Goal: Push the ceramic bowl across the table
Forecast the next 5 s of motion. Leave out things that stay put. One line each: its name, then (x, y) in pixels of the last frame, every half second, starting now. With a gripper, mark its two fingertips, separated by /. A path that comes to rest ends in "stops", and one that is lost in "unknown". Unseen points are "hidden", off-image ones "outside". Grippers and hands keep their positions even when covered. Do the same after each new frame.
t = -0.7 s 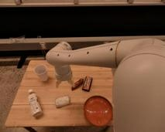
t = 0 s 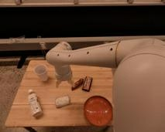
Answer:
robot's right gripper: (58, 86)/(74, 84) (58, 86)/(74, 84) (58, 86)/(74, 84) (58, 86)/(74, 84) (58, 86)/(74, 85) (59, 88)/(75, 87) (64, 91)/(79, 90) (65, 92)/(81, 93) (68, 94)/(83, 95) (70, 93)/(85, 95) (73, 93)/(87, 95)

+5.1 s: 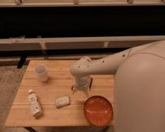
robot's right gripper: (73, 93)/(88, 95) (75, 93)/(90, 95) (76, 92)/(91, 95) (77, 93)/(92, 95) (78, 93)/(93, 95) (79, 93)/(93, 95) (80, 93)/(94, 95) (80, 93)/(94, 95) (80, 92)/(94, 95) stops

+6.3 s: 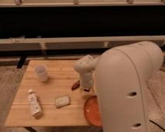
orange ceramic bowl: (98, 111) (98, 111) (98, 111) (98, 111) (98, 109) (98, 107) (98, 105) (98, 103) (97, 101) (97, 100) (97, 98)
robot's right gripper: (81, 92)/(95, 93) (84, 99)/(98, 100) (83, 102)/(97, 103) (84, 99)/(98, 100) (84, 96)/(98, 96) (83, 94)/(97, 94) (83, 93)/(96, 92) (82, 91)/(96, 90) (82, 89)/(95, 89) (81, 89)/(94, 88) (79, 88)/(93, 86)

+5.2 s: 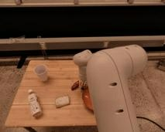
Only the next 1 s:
orange ceramic bowl: (97, 98) (95, 94) hidden
robot's right gripper: (80, 87)/(93, 86) (77, 85)/(90, 83) (73, 83)/(86, 81)

